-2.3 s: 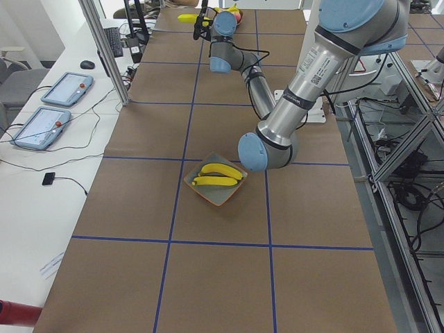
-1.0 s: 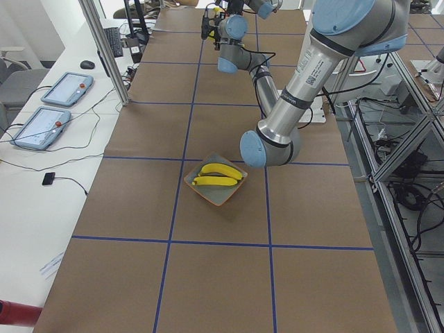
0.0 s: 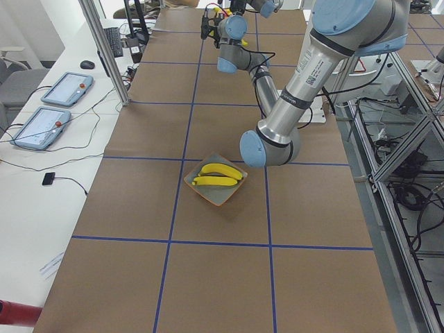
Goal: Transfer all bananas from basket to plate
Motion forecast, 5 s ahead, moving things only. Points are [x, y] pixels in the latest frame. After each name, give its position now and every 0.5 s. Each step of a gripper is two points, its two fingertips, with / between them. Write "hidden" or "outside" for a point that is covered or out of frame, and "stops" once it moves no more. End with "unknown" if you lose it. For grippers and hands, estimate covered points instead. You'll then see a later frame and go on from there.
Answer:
yellow banana: [231, 40] [231, 39] [229, 59] [227, 81] [225, 103] [221, 124] [217, 144] [214, 158] [213, 163] stops
robot's left gripper: [214, 37]/[215, 29] [214, 37]/[215, 29] [213, 44]/[214, 35] [216, 73]/[217, 65] [216, 106]/[216, 99] [211, 134]/[210, 127] [205, 152]/[206, 145] [203, 159]/[204, 152] [200, 161]/[203, 146] [188, 159]/[192, 140] [182, 152]/[187, 132]
robot's right gripper: [230, 37]/[228, 39] [232, 34]/[229, 37] [228, 26]/[224, 31] [204, 31]/[205, 32] [197, 27]/[197, 24] [197, 18]/[196, 14] [200, 12]/[198, 8] [202, 11]/[199, 6] [202, 9]/[199, 5] [203, 8]/[200, 3] [209, 6]/[205, 1]

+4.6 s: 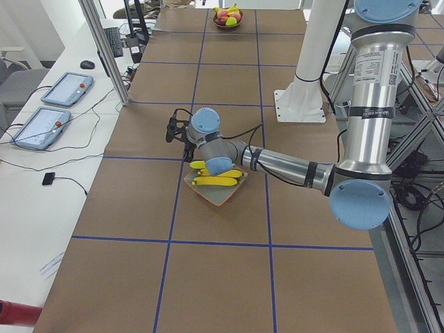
robot's left gripper: [186, 157]/[190, 137] [182, 152]/[186, 132] [182, 150]/[187, 131] [183, 150]/[188, 130] stops
robot's right gripper: [204, 7]/[201, 2] [211, 6]/[206, 1] [213, 5]/outside [214, 7]/[213, 0] [214, 9]/[215, 3] [214, 15]/[215, 8] [219, 15]/[220, 8] [217, 14]/[217, 10] [217, 14]/[217, 11] [217, 13]/[216, 9] [213, 2]/outside

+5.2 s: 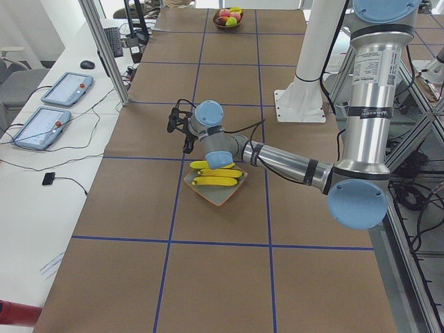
curved yellow banana: hidden hidden [191, 3] [192, 9] [195, 20] [197, 31] [205, 36] [213, 40] [221, 44] [224, 46] [227, 47]
robot's left gripper: [185, 148]/[190, 128] [185, 146]/[190, 126] [187, 138]/[193, 119] [193, 109]/[200, 91] [198, 85]/[204, 66] [202, 72]/[207, 53] [208, 61]/[212, 42] [213, 59]/[217, 40] [212, 60]/[215, 41] [212, 60]/[215, 41] [216, 58]/[220, 40]
robot's right gripper: outside outside outside outside [169, 10]/[173, 12] [178, 19]/[182, 22] [189, 26]/[192, 29] [195, 34]/[198, 37] [201, 38]/[204, 40] [205, 38]/[207, 40] [205, 38]/[207, 40]

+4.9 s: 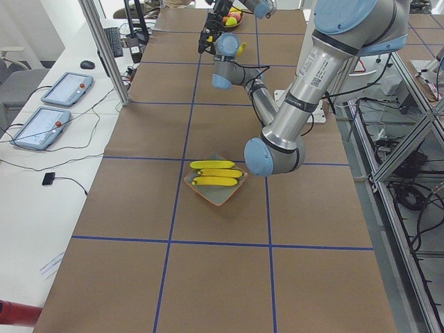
curved yellow banana: [227, 47] [225, 47] [223, 46] [222, 52] [223, 76] [225, 99] [219, 127] [216, 152] [215, 174] hidden hidden
robot's left gripper: [215, 59]/[218, 40] [220, 58]/[223, 42] [221, 54]/[223, 46] [222, 57]/[223, 49] [222, 77]/[224, 69] [220, 106]/[224, 100] [217, 134]/[222, 130] [209, 159]/[217, 156] [206, 169]/[214, 168] [201, 173]/[214, 171] [186, 171]/[205, 163]
robot's right gripper: [205, 38]/[208, 40] [205, 38]/[208, 40] [205, 38]/[207, 40] [201, 30]/[206, 35] [195, 27]/[201, 30] [195, 28]/[198, 26] [198, 17]/[199, 12] [204, 7]/[202, 1] [206, 5]/outside stops

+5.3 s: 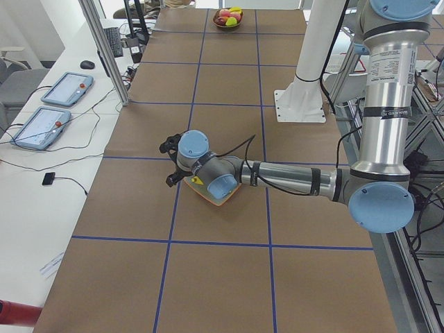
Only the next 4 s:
robot's left gripper: [175, 183]/[192, 170] [176, 208]/[191, 191] [181, 240]/[194, 218] [195, 249]/[203, 225] [199, 247]/[206, 222] [202, 247]/[209, 223] [205, 249]/[212, 224] [214, 253]/[220, 228] [216, 255]/[221, 230]
robot's right gripper: [209, 1]/outside [213, 3]/outside [216, 4]/outside stops

